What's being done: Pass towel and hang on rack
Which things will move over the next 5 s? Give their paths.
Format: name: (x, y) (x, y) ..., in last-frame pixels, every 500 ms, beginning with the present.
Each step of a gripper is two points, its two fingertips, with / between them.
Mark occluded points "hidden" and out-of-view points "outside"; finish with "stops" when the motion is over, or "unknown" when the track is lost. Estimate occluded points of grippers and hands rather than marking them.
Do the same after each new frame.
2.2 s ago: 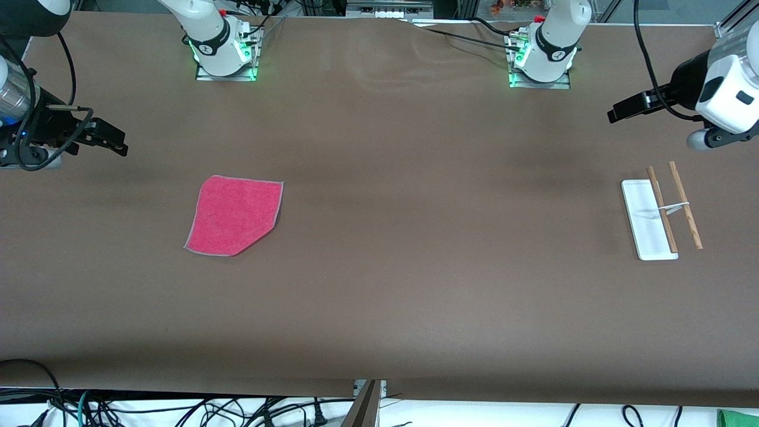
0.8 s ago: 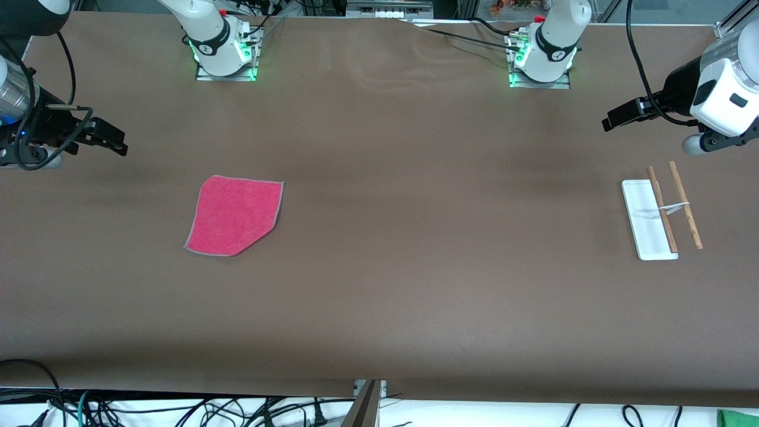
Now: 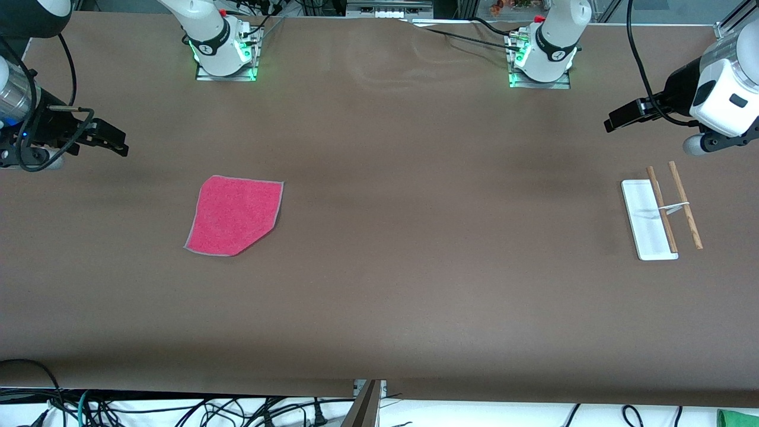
pink and grey towel: (235, 213) (235, 213) (235, 213) (235, 213) (235, 213) (235, 213) (235, 213) (235, 213) (236, 217) (254, 219) (293, 211)
robot's left gripper: (607, 126)/(648, 115) (607, 126)/(648, 115) (608, 126)/(649, 115) (608, 126)/(649, 114) (608, 126)/(649, 114) (608, 126)/(649, 114) (608, 126)/(649, 114) (608, 126)/(649, 114) (608, 126)/(649, 114) (608, 126)/(648, 114) (591, 130)/(632, 120)
robot's right gripper: (79, 151)/(124, 152) (97, 168)/(139, 162) (121, 198)/(158, 190) (144, 230)/(178, 219) (159, 243)/(190, 230) (169, 251)/(198, 237) (179, 249)/(204, 237) (192, 245)/(194, 244) (196, 246)/(197, 245) (220, 233)/(220, 233) (271, 198)/(271, 198)

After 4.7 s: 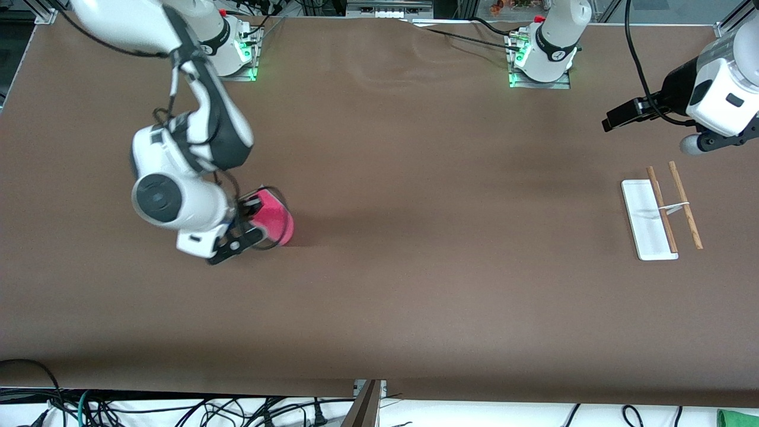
pink and grey towel: (268, 218) (314, 205) (360, 192) (401, 175) (405, 160) (425, 150) (420, 153) (425, 158) (432, 164) (436, 158) (435, 153)
robot's left gripper: (605, 126)/(646, 115) (577, 140)/(617, 134) (541, 146)/(572, 164) (497, 150)/(514, 180) (467, 142)/(468, 178) (453, 129)/(447, 165) (451, 128)/(444, 162) (447, 134)/(441, 167) (443, 144)/(430, 177) (436, 151)/(422, 183) (444, 167)/(431, 200)
robot's right gripper: (247, 217)/(247, 217) (288, 187)/(288, 187) (342, 161)/(342, 161) (387, 142)/(387, 142) (411, 121)/(412, 121) (424, 114)/(424, 113) (423, 115)/(424, 114) (413, 127)/(413, 127) (422, 130)/(423, 130) (434, 109)/(435, 108) (436, 101)/(437, 101)

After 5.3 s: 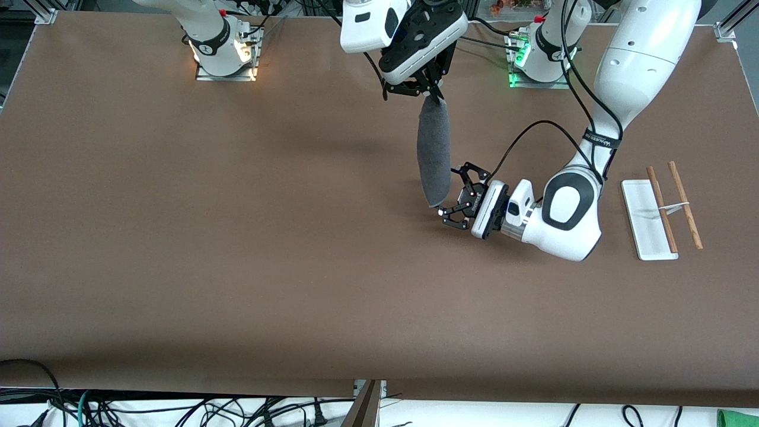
pink and grey towel: (434, 151) (432, 148) (433, 144) (434, 148) (435, 164) (435, 180) (461, 190) (530, 191) (598, 193) (649, 198) (673, 208)
robot's left gripper: (445, 169)/(432, 203) (457, 180)/(445, 215) (447, 171)/(432, 203) (436, 170)/(427, 187) (431, 176)/(430, 177) (434, 176)/(434, 177) (463, 173)/(463, 174) (564, 171)/(564, 172) (647, 178)/(646, 179) (691, 182)/(690, 183) (714, 192)/(714, 193)
robot's right gripper: (437, 101)/(438, 100) (438, 99)/(439, 98) (439, 98)/(439, 97) (439, 92)/(440, 92) (439, 92)/(439, 92) (417, 98)/(447, 76) (328, 102)/(376, 80) (262, 152)/(310, 142) (223, 190)/(267, 187) (205, 218)/(245, 218) (185, 222)/(224, 224)

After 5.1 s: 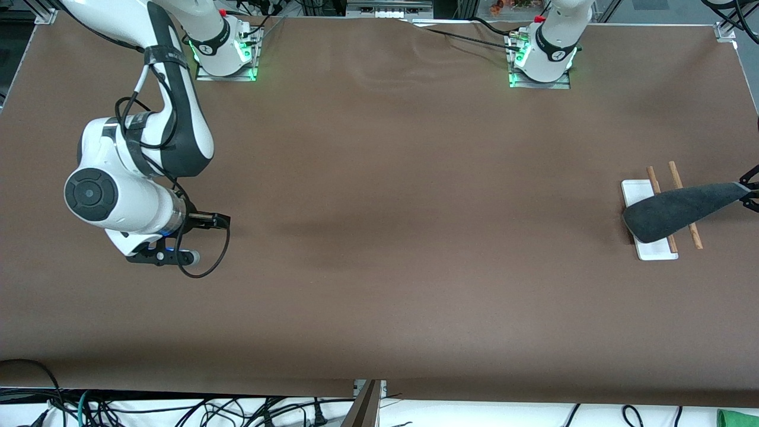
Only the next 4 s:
pink and grey towel: (678, 210) (682, 210) (665, 210) stops
robot's left gripper: (716, 194)/(716, 195) (725, 196)/(725, 197) (721, 192)/(726, 210) (726, 184)/(736, 217) (749, 182)/outside (722, 192)/(744, 228) (659, 199)/(688, 233) (620, 182)/(658, 208) (592, 160)/(638, 173)
robot's right gripper: (183, 222)/(221, 224) (168, 221)/(206, 224) (148, 206)/(187, 208) (97, 163)/(139, 167) (57, 134)/(102, 140) (61, 144)/(105, 150) stops

